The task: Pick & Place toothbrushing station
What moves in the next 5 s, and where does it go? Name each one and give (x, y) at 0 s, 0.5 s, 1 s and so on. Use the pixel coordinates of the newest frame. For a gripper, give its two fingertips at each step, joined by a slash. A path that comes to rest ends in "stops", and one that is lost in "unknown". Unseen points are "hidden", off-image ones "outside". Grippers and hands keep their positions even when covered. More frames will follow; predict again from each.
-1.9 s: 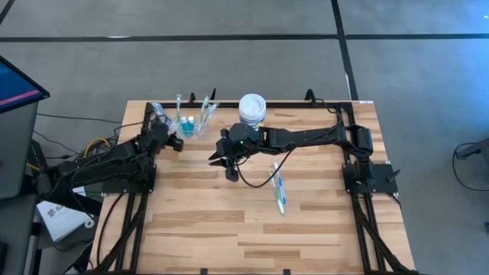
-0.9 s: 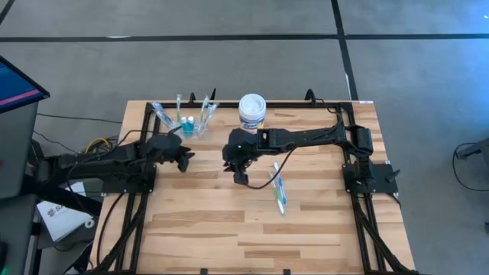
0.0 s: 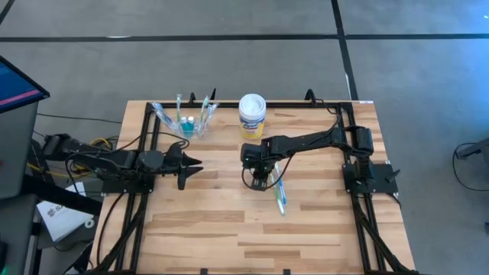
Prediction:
green wrapped toothbrush: (277, 193) (277, 193) (279, 192) (282, 191) (278, 189) (270, 188) (249, 181) (231, 173) (221, 166) (215, 163) (211, 162)
robot's left gripper: (202, 162)/(203, 167) (203, 165)/(205, 170) (206, 166)/(208, 171) (207, 166)/(208, 171) (207, 166)/(208, 171) (207, 166)/(208, 171) (207, 161)/(209, 165) (208, 158)/(210, 163) stops
robot's right gripper: (256, 179)/(257, 175) (266, 173)/(267, 170) (270, 176)/(271, 173) (271, 179)/(272, 176) (270, 177)/(270, 177) (260, 173)/(260, 173) (240, 168)/(240, 168) (223, 162)/(223, 162) (212, 154)/(212, 154) (206, 148)/(206, 148) (203, 146)/(203, 146)

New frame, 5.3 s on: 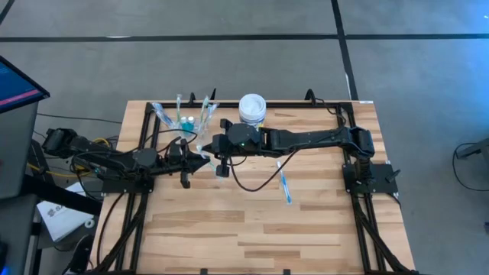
green wrapped toothbrush: (209, 162) (209, 161) (209, 160) (197, 150) (187, 135) (180, 125) (175, 118) (171, 113) (167, 112) (169, 115) (170, 117)
robot's left gripper: (210, 158)/(210, 159) (210, 158)/(210, 158) (209, 155)/(209, 156) (199, 147)/(199, 148) (187, 132)/(187, 132) (180, 122)/(181, 122) (178, 115)/(179, 115) (171, 106)/(172, 107) (167, 108)/(168, 108) (169, 110)/(170, 110) (171, 114)/(172, 114)
robot's right gripper: (203, 147)/(203, 147) (205, 149)/(205, 149) (209, 153)/(209, 150) (210, 155)/(210, 152) stops

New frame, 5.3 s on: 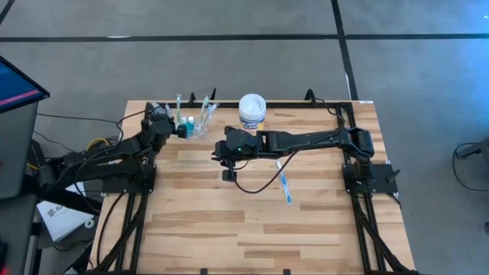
robot's left gripper: (171, 117)/(172, 118) (171, 119)/(173, 120) (170, 120)/(175, 120) (169, 117)/(177, 119) (169, 114)/(176, 116) (183, 121)/(188, 124) (191, 127)/(194, 132) (191, 130)/(195, 135) (194, 132)/(197, 138) (193, 132)/(195, 139) (204, 148)/(205, 156)
robot's right gripper: (212, 158)/(212, 155) (212, 158)/(212, 155) (212, 158)/(212, 155) (212, 158)/(213, 155) (213, 157)/(213, 154) (218, 159)/(218, 156) (237, 164)/(237, 161) (247, 167)/(247, 164) (247, 168)/(247, 165) (251, 169)/(251, 166) (264, 175)/(264, 172)

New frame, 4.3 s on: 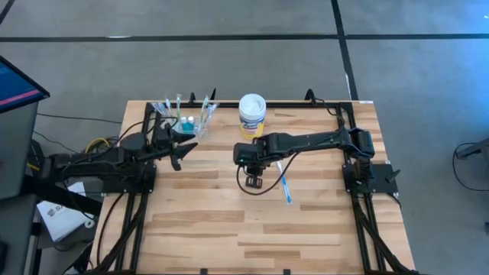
robot's left gripper: (196, 136)/(198, 142) (199, 142)/(200, 150) (212, 158)/(212, 166) stops
robot's right gripper: (250, 169)/(250, 166) (255, 172)/(255, 169) (269, 176)/(270, 174) (281, 174)/(282, 172) (279, 174)/(280, 172) (282, 174)/(285, 170) (279, 173)/(283, 169) (280, 174)/(284, 170) (280, 175)/(283, 172) (281, 176)/(282, 176) (271, 172)/(271, 172)

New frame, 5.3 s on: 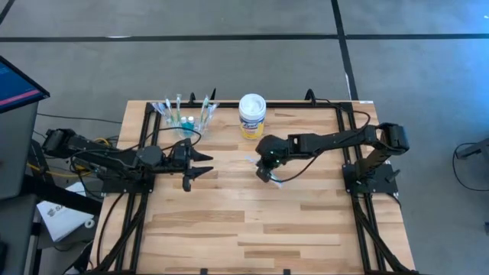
blue wrapped toothbrush: (264, 172) (249, 164) (234, 155) (228, 152) (228, 152) (228, 152) (229, 152) (229, 151) (221, 145) (210, 137) (199, 128)
robot's left gripper: (213, 158)/(213, 167) (213, 157)/(213, 165) (212, 155)/(213, 163) (218, 151)/(218, 160) (223, 148)/(224, 156) (227, 146)/(228, 154) (232, 148)/(233, 154) (233, 150)/(233, 151) (227, 147)/(228, 148) (211, 139)/(212, 139) (201, 127)/(202, 128)
robot's right gripper: (258, 165)/(258, 165) (240, 155)/(240, 155) (228, 150)/(228, 150) (226, 148)/(226, 148) (226, 148)/(226, 148) (226, 148)/(226, 148) (226, 149)/(226, 148) (226, 149)/(226, 149) (227, 149)/(227, 145) stops

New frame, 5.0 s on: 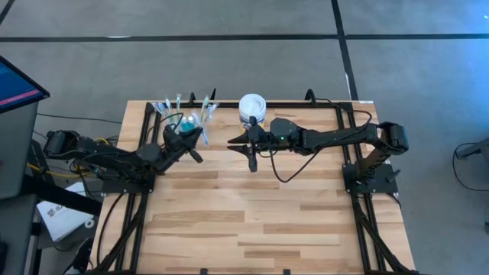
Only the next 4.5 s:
blue wrapped toothbrush: (199, 128) (196, 118) (196, 114) (197, 112) (199, 111) (199, 112) stops
robot's left gripper: (201, 127)/(202, 128) (196, 117)/(196, 117) (195, 112)/(195, 113) (196, 109)/(197, 109) (198, 110)/(199, 110) (198, 114)/(199, 114) (198, 116)/(199, 116) (200, 121)/(200, 121) (199, 119)/(201, 120) (199, 119)/(205, 122)

